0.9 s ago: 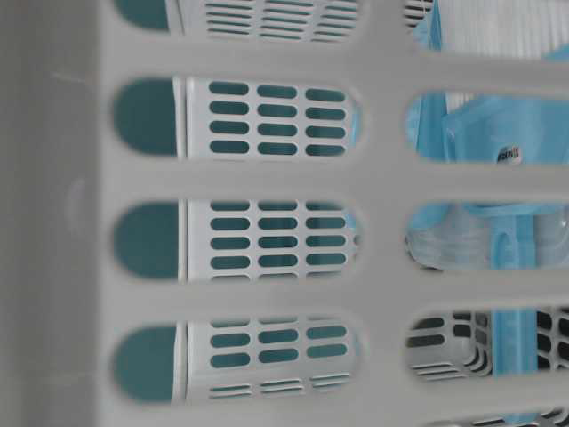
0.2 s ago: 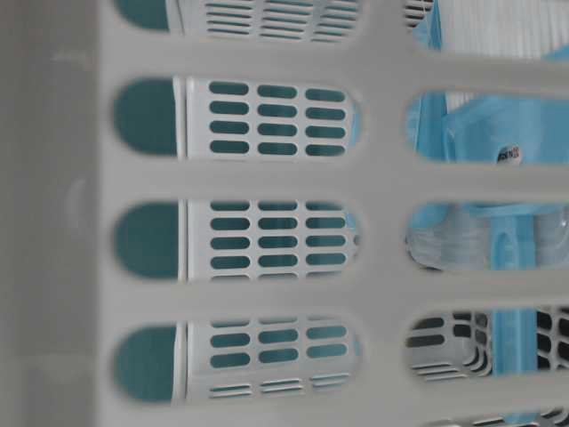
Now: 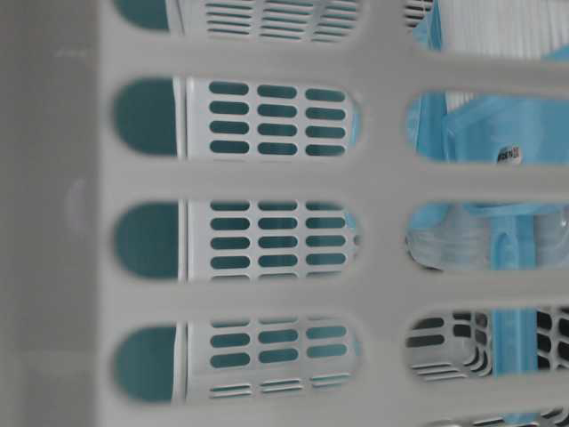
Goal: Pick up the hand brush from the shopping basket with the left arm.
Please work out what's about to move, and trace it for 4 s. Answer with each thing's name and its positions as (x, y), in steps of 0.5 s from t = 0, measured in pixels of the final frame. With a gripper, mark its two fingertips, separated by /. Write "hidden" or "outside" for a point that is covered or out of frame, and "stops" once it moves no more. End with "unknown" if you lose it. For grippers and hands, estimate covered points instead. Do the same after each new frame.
blue hand brush: (510, 160) (510, 160) (510, 160) (510, 160) (510, 160) (510, 160) (517, 159) (488, 150) (440, 138)
black robot gripper: outside outside (393, 321)/(396, 335) (529, 308)/(535, 328) (566, 307)/(567, 385) (567, 307)/(567, 384) (567, 318)/(567, 363) (491, 314)/(491, 344) (380, 298)/(380, 334)

